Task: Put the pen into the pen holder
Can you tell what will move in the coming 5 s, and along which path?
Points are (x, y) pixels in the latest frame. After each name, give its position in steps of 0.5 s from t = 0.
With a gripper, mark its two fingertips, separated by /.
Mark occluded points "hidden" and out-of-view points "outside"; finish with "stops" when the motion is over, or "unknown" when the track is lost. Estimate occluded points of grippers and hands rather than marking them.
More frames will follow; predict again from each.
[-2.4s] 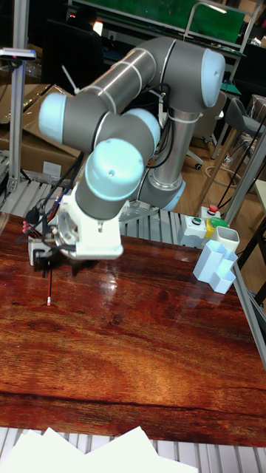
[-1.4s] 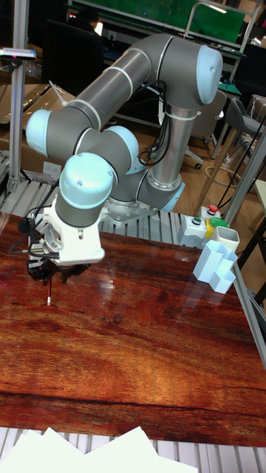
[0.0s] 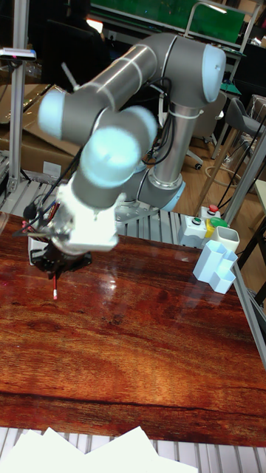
red pencil with pink eraser: (55, 272) (57, 273) (58, 275) (60, 276) (71, 298) (77, 313) (77, 321) (76, 328) (79, 329) (83, 330) (85, 331)
black two-finger gripper: (50, 279)/(57, 279) (52, 284)/(58, 283) (55, 289)/(60, 289) (57, 295)/(62, 294) (70, 316)/(75, 315) (77, 331)/(82, 330) (77, 338)/(83, 336) (76, 345)/(83, 342) (74, 341)/(88, 337) (72, 337)/(95, 329) (73, 332)/(102, 323)

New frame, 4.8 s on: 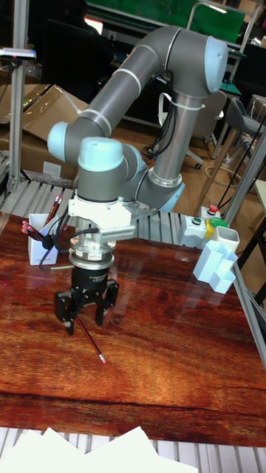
black two-finger gripper: (70, 334)/(99, 325) (76, 328)/(106, 321) (82, 323)/(112, 317) (82, 315)/(111, 310) (80, 308)/(108, 302) (78, 300)/(105, 294) (78, 306)/(104, 299) (78, 314)/(104, 307) (77, 322)/(104, 314) (77, 329)/(103, 321) (78, 333)/(102, 325)

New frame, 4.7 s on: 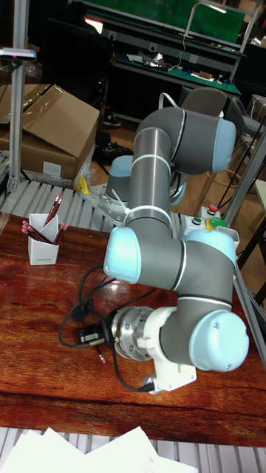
red pencil with pink eraser: (85, 331) (85, 331) (85, 331) (85, 331) (85, 331) (85, 329) (84, 317) (85, 284) (89, 255) (94, 250) (93, 233)
black two-finger gripper: (77, 332)/(103, 323) (78, 334)/(101, 326) (79, 337)/(100, 329) (81, 337)/(97, 331) (83, 337)/(93, 333) (84, 334)/(89, 332) (84, 323)/(89, 320) (85, 290)/(90, 288) (90, 260)/(95, 259) (95, 255)/(100, 254) (93, 238)/(98, 237)

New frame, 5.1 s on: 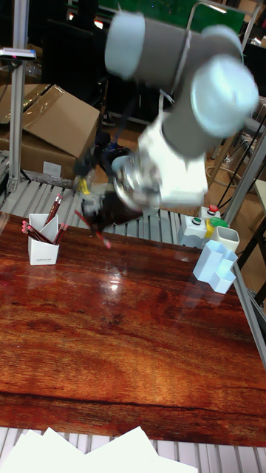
red pencil with pink eraser: (92, 229) (76, 216) (61, 218) (63, 218) (65, 218) (65, 219) (60, 222) (55, 225) stops
black two-finger gripper: (93, 235)/(98, 234) (74, 217)/(79, 216) (61, 219)/(65, 219) (62, 219)/(67, 219) (65, 219)/(69, 219) (65, 219)/(70, 219) (60, 221)/(64, 222) (55, 224)/(59, 224) (54, 223)/(58, 223) (54, 221)/(58, 221) (54, 221)/(58, 221)

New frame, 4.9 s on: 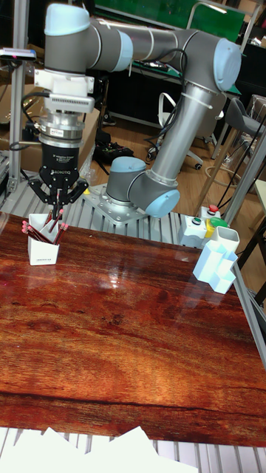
red pencil with pink eraser: (56, 222) (55, 227) (55, 230) (54, 232) (43, 240) (44, 241) stops
black two-finger gripper: (54, 220)/(58, 220) (54, 224)/(58, 224) (54, 227)/(57, 227) (52, 229)/(57, 229) (49, 227)/(64, 226) (59, 215)/(70, 214) (68, 202)/(76, 202) (79, 196)/(84, 196) (105, 205)/(108, 206) (104, 213)/(107, 214) (103, 221)/(106, 222)

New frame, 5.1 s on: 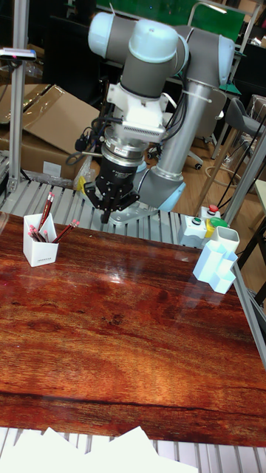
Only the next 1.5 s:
black two-finger gripper: (103, 222)/(106, 223) (110, 233)/(113, 233) (117, 243)/(121, 244) (122, 249)/(125, 250)

